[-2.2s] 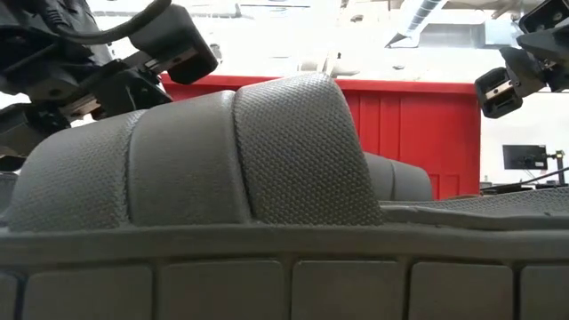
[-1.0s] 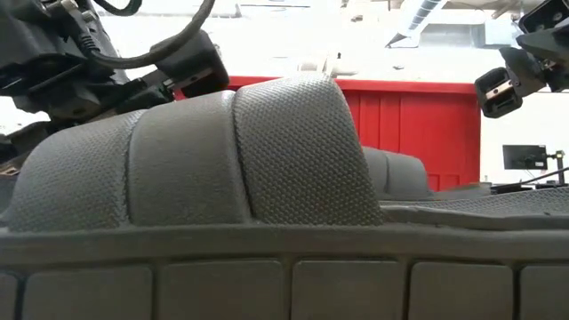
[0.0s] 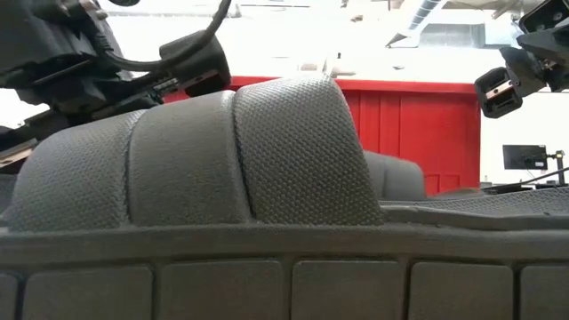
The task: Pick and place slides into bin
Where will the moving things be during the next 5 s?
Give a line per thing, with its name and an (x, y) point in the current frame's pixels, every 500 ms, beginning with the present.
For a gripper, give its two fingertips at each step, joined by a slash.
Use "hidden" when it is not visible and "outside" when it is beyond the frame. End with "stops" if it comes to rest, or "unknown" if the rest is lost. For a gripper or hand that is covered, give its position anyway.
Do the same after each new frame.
gray slide sandal: (318, 191) (309, 176) (314, 116) (323, 43) (321, 0) (299, 1) (278, 2) (261, 13) (250, 40) (239, 67) hidden
robot's left gripper: (157, 216)/(153, 218) (160, 180)/(157, 182) (167, 135)/(165, 137) (160, 59)/(157, 61) outside outside outside outside (242, 33)/(242, 34) (237, 56)/(237, 56) (232, 92)/(232, 92)

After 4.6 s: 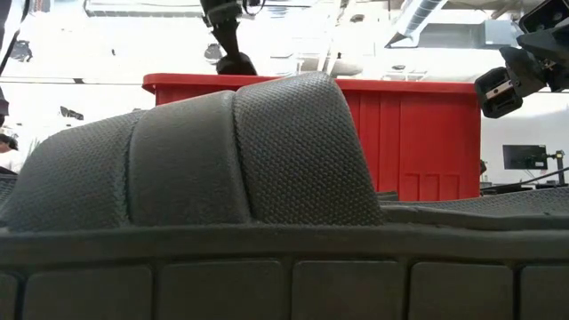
robot's left gripper: (238, 61)/(238, 61) (231, 99)/(231, 99) (223, 123)/(223, 123) (224, 130)/(224, 131) (225, 150)/(225, 151) (226, 150)/(226, 151) (225, 150)/(226, 151) (220, 151)/(220, 152) (233, 133)/(233, 134) (239, 97)/(240, 97) (255, 34)/(261, 30)

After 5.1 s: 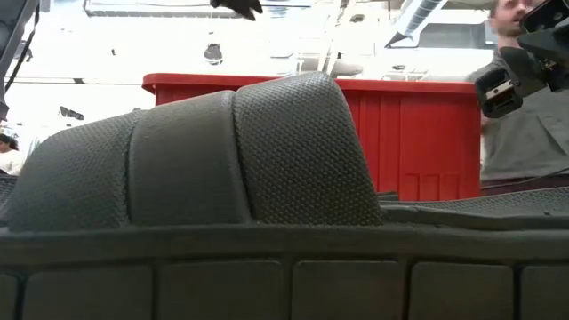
robot's left gripper: (255, 21)/(261, 16) outside outside outside outside outside (165, 11)/outside (159, 27)/(146, 8) outside outside outside
robot's right gripper: (519, 42)/(506, 50) (519, 41)/(506, 50) (519, 41)/(506, 50) (519, 41)/(506, 50) (519, 41)/(506, 50) (519, 41)/(506, 50) (519, 41)/(506, 50) (519, 41)/(506, 50) (515, 21)/(503, 32) outside outside

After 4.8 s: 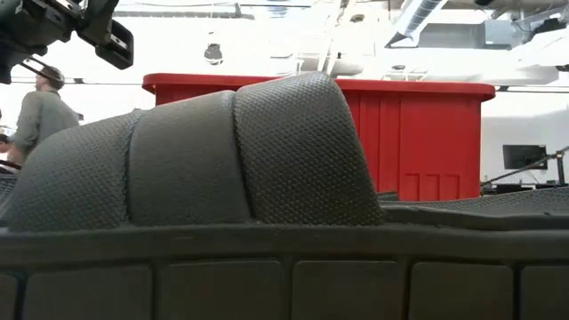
robot's right gripper: outside outside outside/(457, 1) (547, 39)/(536, 57) (518, 75)/(510, 95) (455, 92)/(443, 103) (445, 105)/(434, 114) (425, 116)/(417, 124) (444, 168)/(431, 172) (423, 166)/(397, 166) (415, 172)/(383, 164)

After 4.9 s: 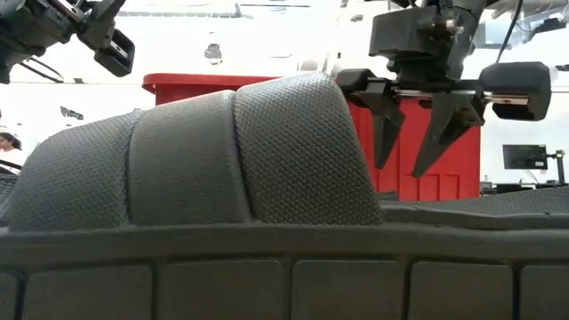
gray slide sandal: (280, 197) (280, 197) (280, 197) (280, 192) (280, 183) (280, 174) (281, 138) (284, 83) (286, 28) (279, 14) (276, 7)
robot's right gripper: (419, 172)/(386, 165) (406, 173)/(376, 165) (413, 229)/(384, 218) (397, 225)/(393, 223) (387, 205)/(385, 204) (397, 185)/(396, 184) (373, 111)/(372, 111) (379, 33)/(378, 33) outside outside outside

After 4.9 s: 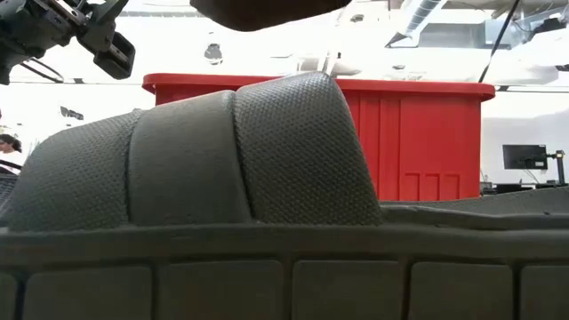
gray slide sandal: (273, 2) (290, 25) (308, 49) (325, 61) (342, 73) (353, 87) hidden hidden hidden hidden hidden
robot's left gripper: outside outside outside outside outside outside outside outside (129, 2)/outside stops
robot's right gripper: outside (335, 7)/(335, 7) (336, 32)/(336, 32) (341, 48)/(341, 48) (346, 62)/(346, 62) (360, 91)/(360, 91) (367, 110)/(367, 110) (366, 119)/(366, 119) (365, 136)/(365, 136) (364, 155)/(364, 155) (361, 155)/(362, 155)

